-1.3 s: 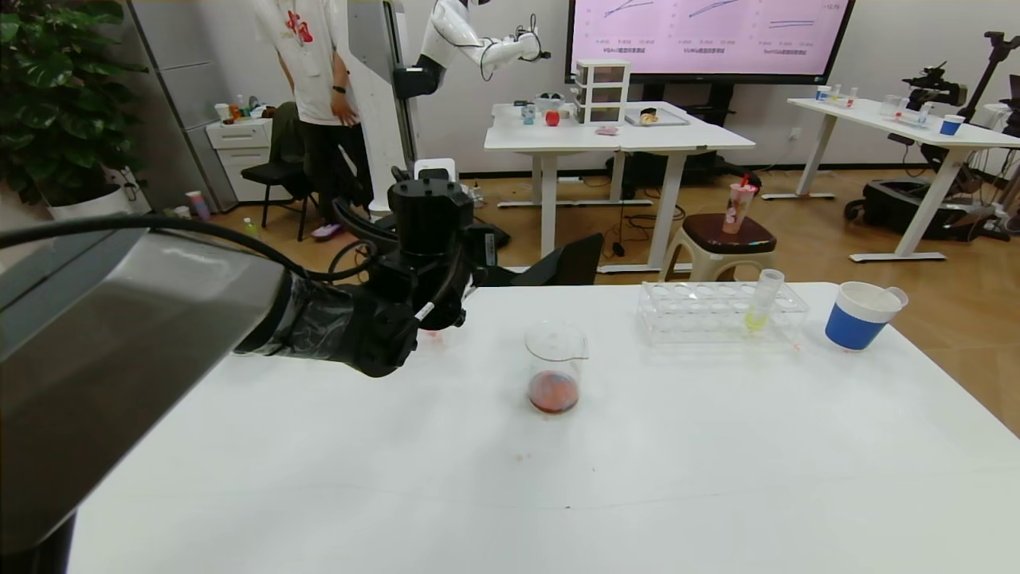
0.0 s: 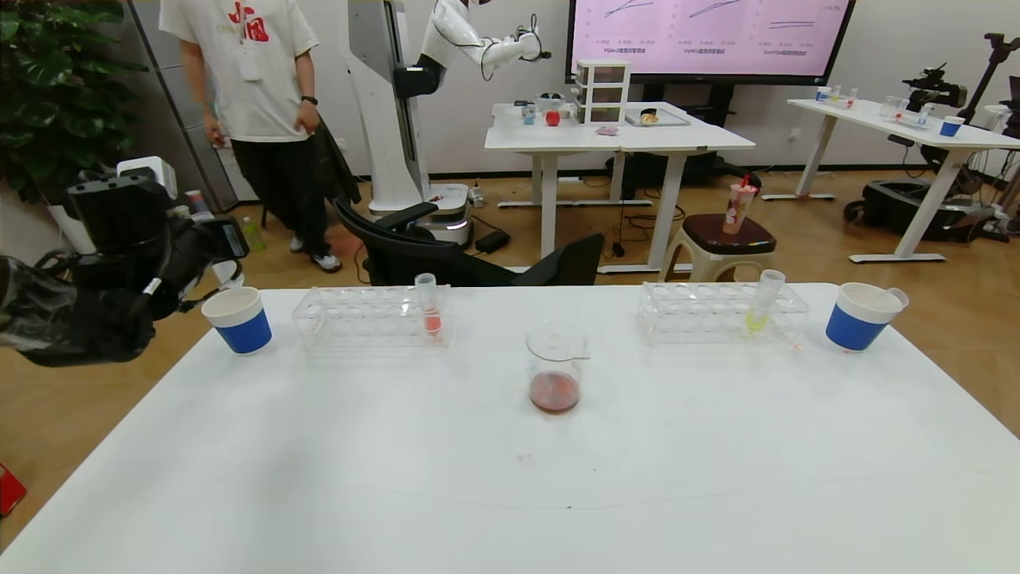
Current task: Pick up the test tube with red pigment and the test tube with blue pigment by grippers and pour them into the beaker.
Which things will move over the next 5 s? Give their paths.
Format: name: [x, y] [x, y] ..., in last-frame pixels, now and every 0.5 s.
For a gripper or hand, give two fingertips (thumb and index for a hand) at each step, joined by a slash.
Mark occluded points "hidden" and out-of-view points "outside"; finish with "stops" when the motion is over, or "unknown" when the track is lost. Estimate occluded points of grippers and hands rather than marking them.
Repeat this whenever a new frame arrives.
empty clear test tube: [225, 265] [228, 289] [233, 313] stops
human hand on the left: [223, 140]/[218, 148] [214, 151]/[208, 159] [199, 175]/[192, 185] [247, 174]/[240, 185] [317, 167]/[311, 177] [402, 179]/[395, 190] [485, 184]/[479, 195] [566, 167]/[559, 179] [670, 194]/[662, 206] [802, 215]/[792, 228] [949, 224]/[934, 238]
human hand on the right: [298, 128]/[308, 134] [295, 134]/[305, 140] [294, 132]/[306, 139] [320, 134]/[328, 141] [371, 137]/[375, 145] [435, 136]/[437, 143] [502, 138]/[503, 145] [582, 148]/[578, 157] outside outside outside
robot's left gripper: [210, 228]/[230, 224] [216, 243]/[234, 239] [225, 273]/[242, 269] [200, 280]/[266, 265] [231, 233]/[299, 223] [279, 204]/[352, 202] [194, 169]/[295, 175] outside/[76, 231] outside outside outside

